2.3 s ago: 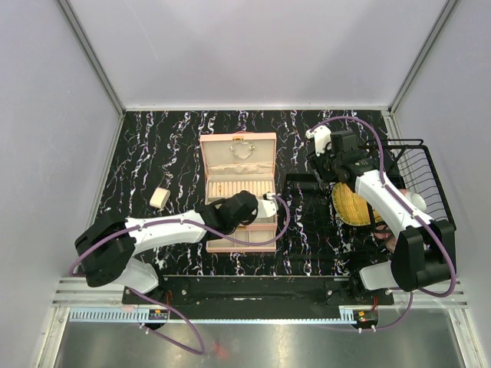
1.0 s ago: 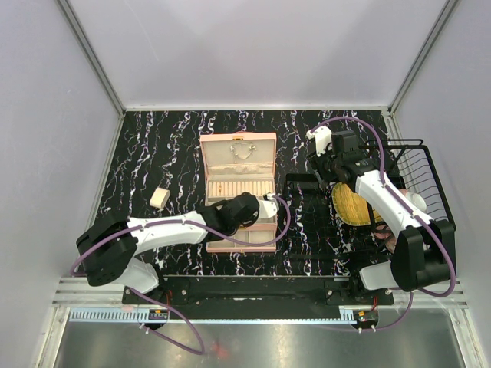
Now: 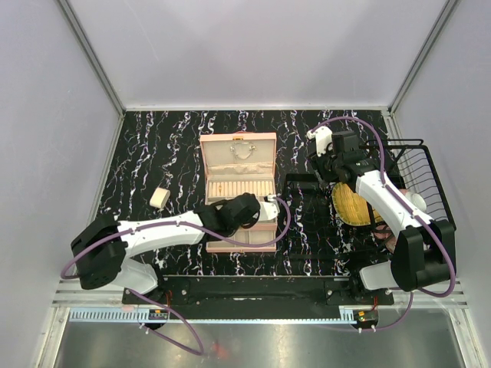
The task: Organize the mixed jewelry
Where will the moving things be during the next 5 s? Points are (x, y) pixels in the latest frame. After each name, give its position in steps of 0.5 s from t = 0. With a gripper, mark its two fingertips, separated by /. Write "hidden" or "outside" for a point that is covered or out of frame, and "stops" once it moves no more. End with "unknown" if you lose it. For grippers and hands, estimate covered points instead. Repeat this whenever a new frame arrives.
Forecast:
robot's left gripper: (236, 201)/(238, 208) (236, 190)/(240, 197) (231, 188)/(235, 195) (230, 193)/(234, 201) (231, 194)/(235, 201) (231, 195)/(235, 202) (230, 194)/(234, 202) (226, 184)/(231, 192) (231, 190)/(236, 199) (236, 196)/(241, 205) (237, 196)/(241, 205)

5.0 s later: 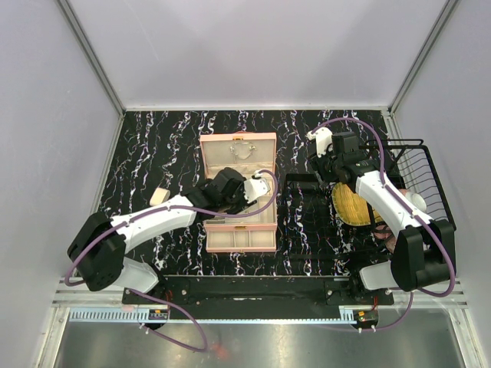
robot's left gripper: (237, 196)/(241, 205) (237, 194)/(242, 203) (238, 192)/(242, 201) (238, 190)/(242, 198) (218, 176)/(225, 184) (183, 202)/(188, 211) (177, 229)/(182, 236) (178, 228)/(183, 235) (178, 232)/(182, 239) (179, 234)/(181, 237) (180, 235)/(180, 235)

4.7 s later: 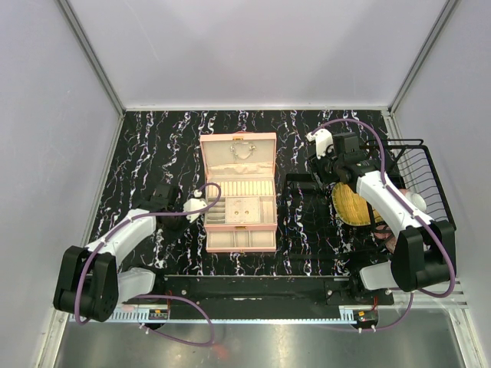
robot's left gripper: (179, 234)/(181, 237) (181, 233)/(181, 233) (183, 226)/(183, 226) (184, 221)/(185, 224) (181, 220)/(183, 224) (179, 222)/(183, 227) stops

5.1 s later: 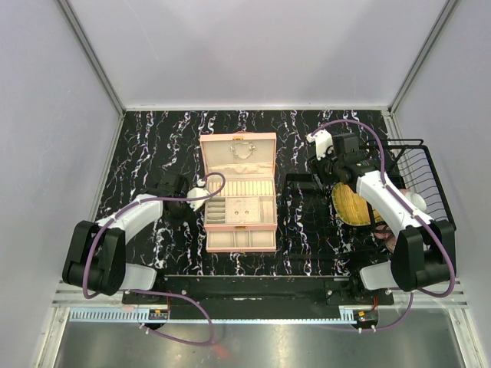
robot's left gripper: (181, 225)/(181, 225) (181, 227)/(181, 227) (181, 220)/(181, 220) (188, 209)/(188, 209) (207, 189)/(207, 189) (231, 192)/(231, 192) (248, 196)/(248, 196) (250, 200)/(250, 200) stops
robot's right gripper: (314, 180)/(325, 173) (314, 180)/(325, 173) (314, 180)/(325, 173) (314, 180)/(325, 173) (315, 179)/(327, 173) (323, 178)/(334, 172) (332, 176)/(345, 172) stops

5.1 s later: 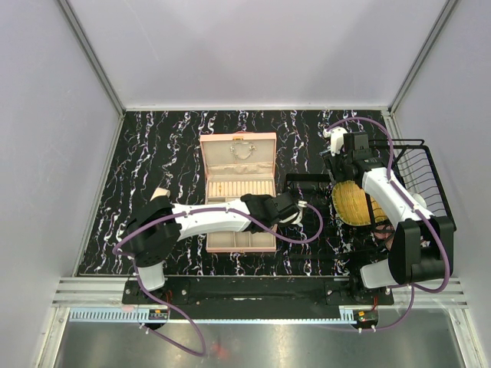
robot's left gripper: (252, 202)/(252, 202) (251, 202)/(251, 202) (251, 202)/(251, 202) (252, 204)/(252, 204) (252, 203)/(252, 204) (252, 201)/(252, 206) (255, 192)/(256, 199) (247, 185)/(249, 192) (250, 190)/(252, 197) (248, 193)/(250, 200) (248, 195)/(249, 202)

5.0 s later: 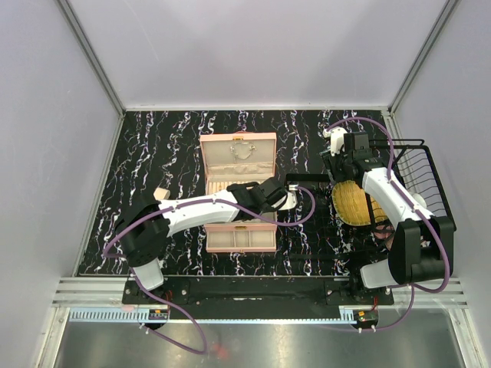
pink jewelry box drawer: (241, 240) (241, 240) (241, 240) (241, 240) (241, 240) (241, 240) (241, 240) (241, 240) (241, 240) (241, 236) (241, 223)
robot's left gripper: (248, 195)/(249, 202) (248, 192)/(249, 199) (237, 168)/(241, 175) (193, 156)/(201, 163) (169, 156)/(178, 160) (163, 165)/(172, 169) (151, 169)/(161, 171) (143, 178)/(154, 180) (143, 180)/(153, 182) stops
robot's right gripper: (330, 177)/(342, 172) (330, 177)/(342, 172) (330, 177)/(342, 172) (328, 177)/(340, 173) (326, 177)/(338, 172) (320, 174)/(331, 168) (295, 205)/(302, 192) (277, 257)/(276, 242) (264, 273)/(262, 259) (252, 265)/(252, 253) (246, 250)/(248, 239)

